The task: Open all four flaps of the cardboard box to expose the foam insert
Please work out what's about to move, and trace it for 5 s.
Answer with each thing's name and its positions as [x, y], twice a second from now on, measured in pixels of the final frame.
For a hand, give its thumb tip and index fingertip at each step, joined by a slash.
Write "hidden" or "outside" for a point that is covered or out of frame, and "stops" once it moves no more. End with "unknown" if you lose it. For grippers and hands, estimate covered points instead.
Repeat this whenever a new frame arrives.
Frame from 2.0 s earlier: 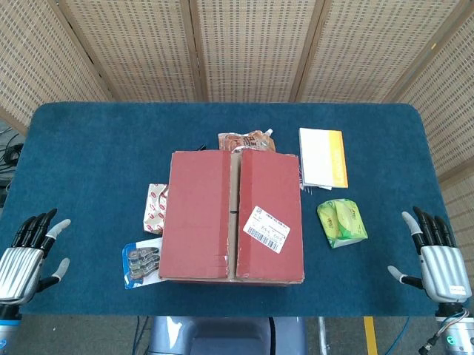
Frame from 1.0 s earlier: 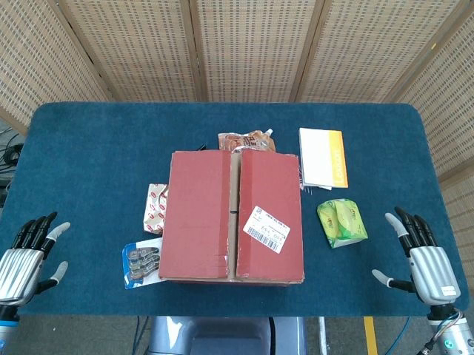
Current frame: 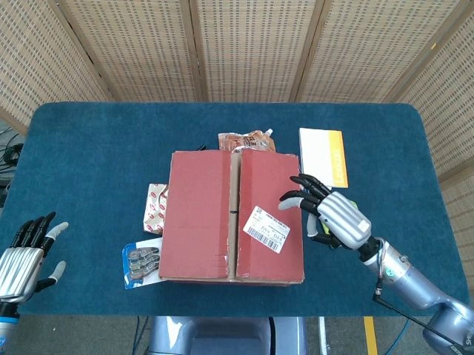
red cardboard box: [232, 217] [232, 217] [232, 217] [232, 217] [233, 217] [246, 217] [256, 215] [263, 213] [265, 217] stops
left robot hand: [63, 263]/[67, 224] [62, 262]/[66, 223] [64, 261]/[67, 223] [63, 263]/[67, 225] [66, 263]/[70, 225] [73, 265]/[78, 226] [76, 262]/[83, 223] [80, 261]/[87, 223] [81, 262]/[87, 223] [87, 254]/[99, 217] [124, 242]/[148, 212]
right robot hand: [310, 217]/[280, 207] [273, 223]/[244, 220] [257, 229]/[231, 228] [254, 232]/[230, 230] [259, 229]/[235, 227] [282, 215]/[258, 211] [321, 195]/[297, 188] [363, 179]/[337, 168] [396, 159]/[376, 144] [407, 174]/[392, 152] [416, 189]/[404, 164]

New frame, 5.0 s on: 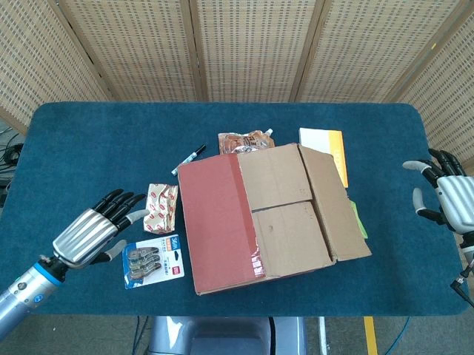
red cardboard box: [265, 217] [265, 217] [265, 217] [265, 217] [265, 217] [265, 217] [265, 217] [265, 216] [264, 215] [262, 215] [256, 216]
left robot hand: [124, 242]/[148, 212] [168, 235]/[199, 214] [207, 234]/[241, 218] [241, 235]/[271, 222] [256, 233]/[281, 221] [254, 234]/[279, 223] [252, 232]/[272, 223] [246, 228]/[266, 220] [235, 221]/[258, 214] [206, 223]/[234, 213] [166, 245]/[197, 230]
right robot hand: [416, 189]/[404, 164] [421, 203]/[411, 176] [417, 216]/[408, 188] [419, 222]/[410, 194] [424, 225]/[415, 196] [427, 226]/[419, 196] [427, 225]/[421, 194] [429, 222]/[423, 191] [432, 217]/[427, 186] [430, 211]/[425, 179] [424, 208]/[419, 175]

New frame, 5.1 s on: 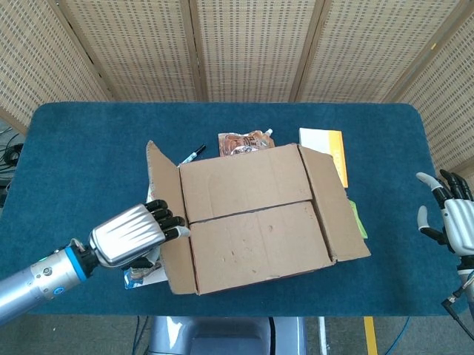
left robot hand: [158, 250]/[189, 234] [110, 276]/[142, 258] [118, 256]/[143, 237] [140, 236]/[156, 203] [175, 225]/[185, 184] [201, 221]/[208, 178] [214, 221]/[218, 178] [213, 217]/[218, 175] [205, 203]/[213, 160] [194, 184]/[205, 140] [193, 153]/[198, 109]
right robot hand: [423, 207]/[418, 175] [421, 206]/[416, 173] [417, 211]/[412, 178] [416, 213]/[411, 180] [419, 214]/[414, 181] [422, 215]/[417, 182] [424, 216]/[420, 183] [428, 215]/[424, 182] [432, 215]/[428, 182] [435, 215]/[433, 181] [441, 216]/[439, 182]

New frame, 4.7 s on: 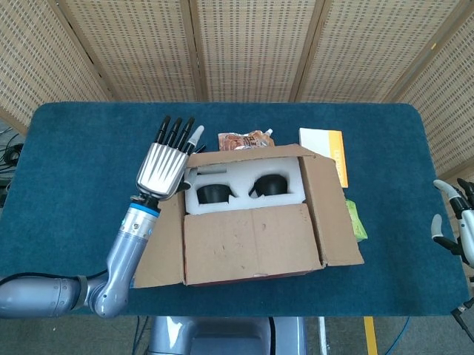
red cardboard box: [247, 215] [247, 209] [247, 204] [247, 208] stops
left robot hand: [195, 170]/[202, 127] [192, 142]/[195, 98] [193, 132]/[194, 86] [188, 129]/[187, 82] [185, 128]/[185, 86] [189, 141]/[196, 106] [194, 163]/[210, 132] [202, 188]/[224, 164] [203, 202]/[229, 182] [199, 208]/[224, 188] [195, 210]/[220, 192]
right robot hand: [437, 215]/[435, 182] [443, 216]/[441, 182] [448, 219]/[447, 185] [449, 219]/[447, 185] [447, 219]/[445, 185] [441, 218]/[439, 184] [441, 219]/[441, 186] stops

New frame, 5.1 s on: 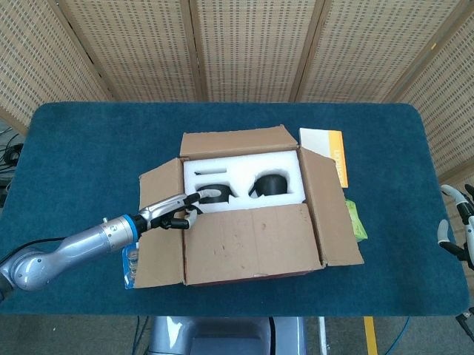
red cardboard box: [247, 210] [247, 210] [247, 212] [247, 212] [247, 212] [247, 212] [247, 212] [248, 218] [249, 226] [249, 231] [249, 231]
left robot hand: [195, 211]/[220, 193] [190, 213]/[216, 196] [186, 214]/[216, 196] [182, 219]/[216, 199] [182, 229]/[220, 207] [184, 238]/[226, 219] [185, 250]/[230, 236] [186, 275]/[231, 265] [185, 289]/[225, 277] [167, 269]/[198, 246] [124, 234]/[139, 199]
right robot hand: [444, 220]/[443, 186] [443, 220]/[442, 186] [441, 219]/[440, 185] [440, 219]/[439, 185] [440, 219]/[439, 185] [441, 219]/[441, 185] [442, 220]/[441, 186] [442, 220]/[441, 186] [441, 220]/[440, 186] [436, 220]/[435, 187] [429, 220]/[427, 188]

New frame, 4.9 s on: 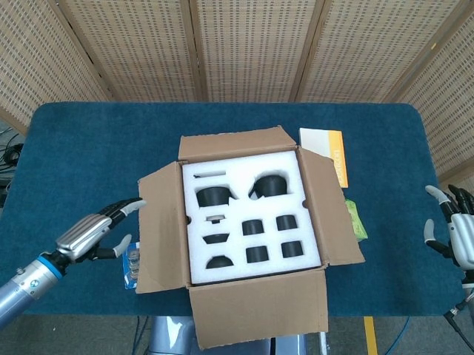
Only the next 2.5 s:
left robot hand: [130, 237]/[145, 202] [101, 226]/[112, 188] [105, 222]/[119, 187] [110, 221]/[120, 183] [105, 230]/[104, 188] [85, 246]/[78, 204]

